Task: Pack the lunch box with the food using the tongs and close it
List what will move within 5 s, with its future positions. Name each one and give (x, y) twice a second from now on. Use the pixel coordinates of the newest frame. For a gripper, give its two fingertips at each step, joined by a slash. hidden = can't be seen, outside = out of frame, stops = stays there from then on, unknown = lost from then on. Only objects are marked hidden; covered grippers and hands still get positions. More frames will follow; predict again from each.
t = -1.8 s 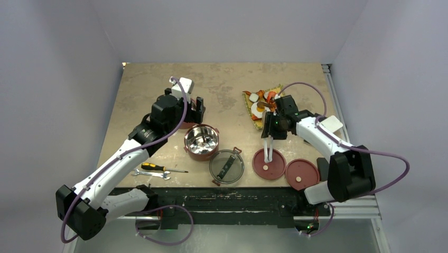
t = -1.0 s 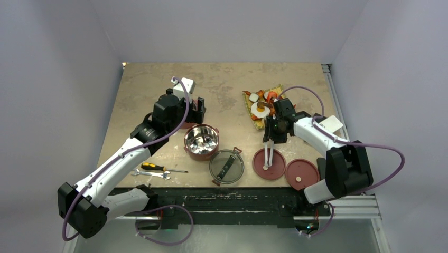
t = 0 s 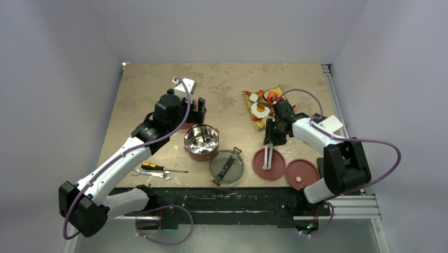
metal tongs with white handles: (269, 145) (270, 138) (253, 136) (236, 134) (232, 134) (231, 131) (233, 129) (228, 130) (224, 132) (223, 131) (221, 129)
robot's left gripper: (186, 103)/(205, 109) (186, 103)/(205, 109) (195, 104)/(213, 111) (214, 106)/(227, 107) (220, 114)/(233, 113) (230, 117)/(234, 116) (231, 118)/(233, 115) (224, 119)/(226, 116) (222, 116)/(223, 115) (220, 114)/(221, 114) (219, 114)/(219, 113)
robot's right gripper: (265, 143)/(272, 144) (266, 136)/(272, 137) (256, 138)/(261, 138) (232, 137)/(236, 135) (228, 137)/(231, 135) (228, 133)/(231, 131) (231, 133)/(240, 129) (227, 137)/(238, 132) (228, 139)/(240, 134) (225, 140)/(237, 136) (224, 142)/(228, 140)

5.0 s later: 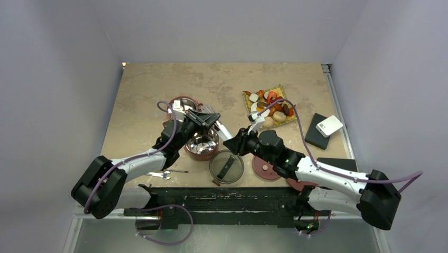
metal tongs with white handles: (221, 129) (226, 120) (227, 113) (221, 112) (217, 118) (217, 120) (215, 124) (213, 126) (213, 126) stops
robot's left gripper: (219, 114)/(219, 113) (216, 110)/(225, 104) (204, 110)/(214, 105) (217, 105)/(220, 107) (216, 103)/(217, 105) (215, 107)/(217, 106) (214, 113)/(217, 110) (214, 114)/(216, 110) (214, 115)/(216, 112) (212, 118)/(215, 115) (213, 118)/(216, 115)
robot's right gripper: (224, 141)/(228, 140) (232, 132)/(236, 132) (233, 128)/(236, 127) (227, 128)/(228, 127) (222, 132)/(223, 131) (220, 132)/(230, 127) (221, 132)/(235, 120) (216, 135)/(229, 123) (210, 133)/(222, 123) (214, 131)/(219, 127) (208, 138)/(218, 129)

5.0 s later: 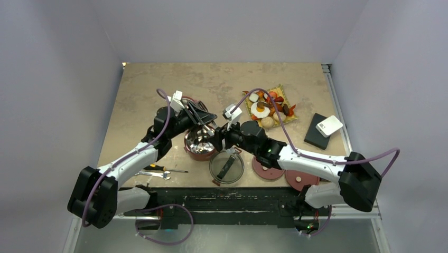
metal tongs with white handles: (211, 129) (211, 130) (230, 128) (268, 122) (273, 132) (274, 133) (274, 132) (274, 132) (274, 132) (274, 131) (275, 125)
round beige bun: (267, 122) (267, 122) (267, 122) hidden (267, 122) (267, 122) (267, 122) (267, 122) (267, 122) (267, 121) (267, 110)
robot's left gripper: (213, 118)/(216, 115) (213, 120)/(216, 117) (203, 112)/(216, 109) (181, 102)/(200, 102) (174, 105)/(194, 107) stops
robot's right gripper: (208, 138)/(218, 129) (210, 138)/(212, 136) (226, 132)/(230, 131) (266, 127)/(270, 127) (269, 137)/(274, 137) (269, 139)/(276, 139) (271, 137)/(278, 138) (270, 138)/(277, 138) (270, 137)/(277, 138) (271, 137)/(275, 137) (272, 129)/(276, 130)

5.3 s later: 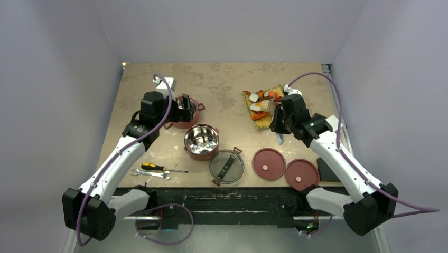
metal tongs with white handles: (276, 122) (258, 124) (238, 136) (222, 145) (228, 143) (265, 127) (277, 127) (278, 128) (276, 128) stops
round beige bun: (266, 106) (240, 106) (217, 123) (200, 138) (208, 147) stops
robot's left gripper: (174, 107)/(194, 109) (170, 107)/(191, 108) (159, 106)/(180, 105) stops
robot's right gripper: (272, 125)/(276, 126) (254, 129)/(259, 128) (225, 149)/(229, 147) (222, 152)/(227, 149) (223, 147)/(228, 144) (263, 124)/(270, 125) (274, 132)/(279, 135) (272, 132)/(277, 134) (272, 135)/(277, 137) (270, 132)/(275, 134) (269, 131)/(272, 133)

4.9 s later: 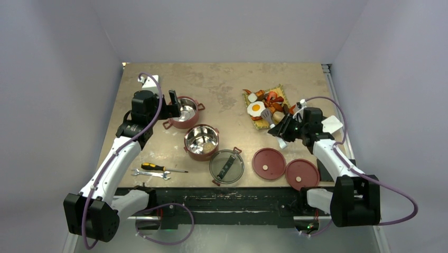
metal tongs with white handles: (274, 129) (271, 128) (269, 127) (266, 124) (251, 118) (236, 112) (220, 112) (207, 115) (206, 114) (218, 112) (247, 107)
fried egg: (256, 109) (254, 109) (252, 108) (247, 105) (228, 100) (209, 96) (193, 99) (182, 107) (183, 109) (184, 110) (185, 112)
robot's right gripper: (269, 131)/(273, 133) (266, 131)/(270, 133) (266, 130)/(268, 131) (265, 128)/(268, 130) (263, 127)/(266, 128) (240, 124)/(242, 124) (214, 115)/(217, 116) (205, 120)/(208, 121) (205, 120)/(208, 121) (206, 120)/(210, 121) (224, 110)/(229, 111)

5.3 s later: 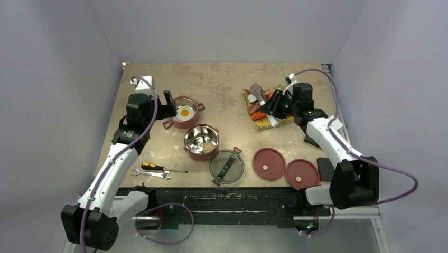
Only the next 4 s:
metal tongs with white handles: (265, 104) (271, 112) (269, 112) (269, 111) (269, 110) (272, 109) (274, 109) stops
robot's right gripper: (259, 109)/(264, 111) (266, 117)/(272, 120) (265, 116)/(271, 118) (265, 115)/(270, 117) (265, 114)/(269, 116) (268, 108)/(272, 109) (270, 114)/(274, 115) (273, 112)/(278, 114) (272, 115)/(278, 117)

